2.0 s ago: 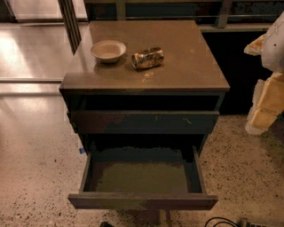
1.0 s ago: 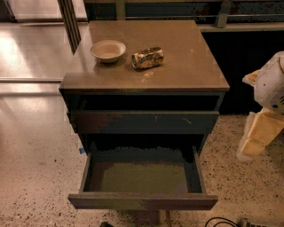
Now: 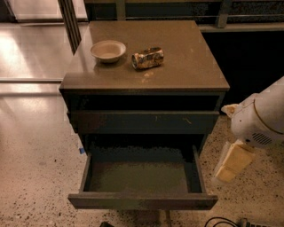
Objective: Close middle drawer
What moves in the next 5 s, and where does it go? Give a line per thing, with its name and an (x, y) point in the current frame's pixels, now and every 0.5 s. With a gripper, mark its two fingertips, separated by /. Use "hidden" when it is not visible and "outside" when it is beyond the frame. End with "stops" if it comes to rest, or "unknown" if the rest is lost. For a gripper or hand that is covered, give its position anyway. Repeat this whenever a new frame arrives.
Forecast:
robot gripper: (222, 109)/(217, 182) (183, 133)/(182, 213) (158, 155)/(162, 225) (162, 157)/(166, 225) (164, 159)/(169, 225) (177, 159)/(181, 225) (197, 157)/(198, 222) (211, 170)/(207, 225) (216, 173)/(212, 225) (209, 182)/(205, 222) (204, 202)/(204, 207)

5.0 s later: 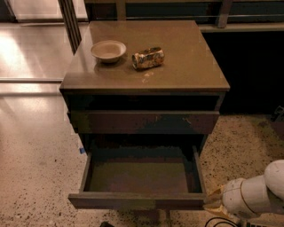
dark grey drawer: (143, 177) (143, 177) (143, 177) (143, 177) (143, 177) (143, 177) (143, 177) (143, 175) (143, 173) (143, 172) (143, 167)
robot gripper: (204, 202)/(204, 207) (199, 209)/(199, 213) (196, 212)/(195, 216) (189, 217)/(189, 221) (178, 225)/(178, 225) (177, 225)/(177, 225) (172, 221)/(172, 225) (168, 209)/(168, 213) (166, 204)/(166, 207) (165, 201)/(165, 204) (163, 196)/(163, 199)

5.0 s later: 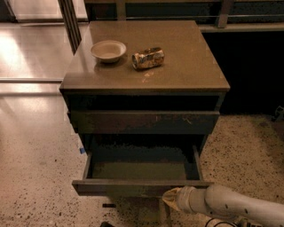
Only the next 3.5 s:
dark grey drawer: (143, 167) (144, 166) (144, 160) (144, 155) (144, 153) (144, 148) (144, 143) (144, 141)
robot gripper: (163, 196)/(163, 199) (163, 192)/(163, 195) (163, 184)/(163, 187) (164, 178)/(164, 181) (165, 172)/(165, 175) (165, 167)/(165, 170) (165, 160)/(165, 164) (164, 157)/(164, 160)

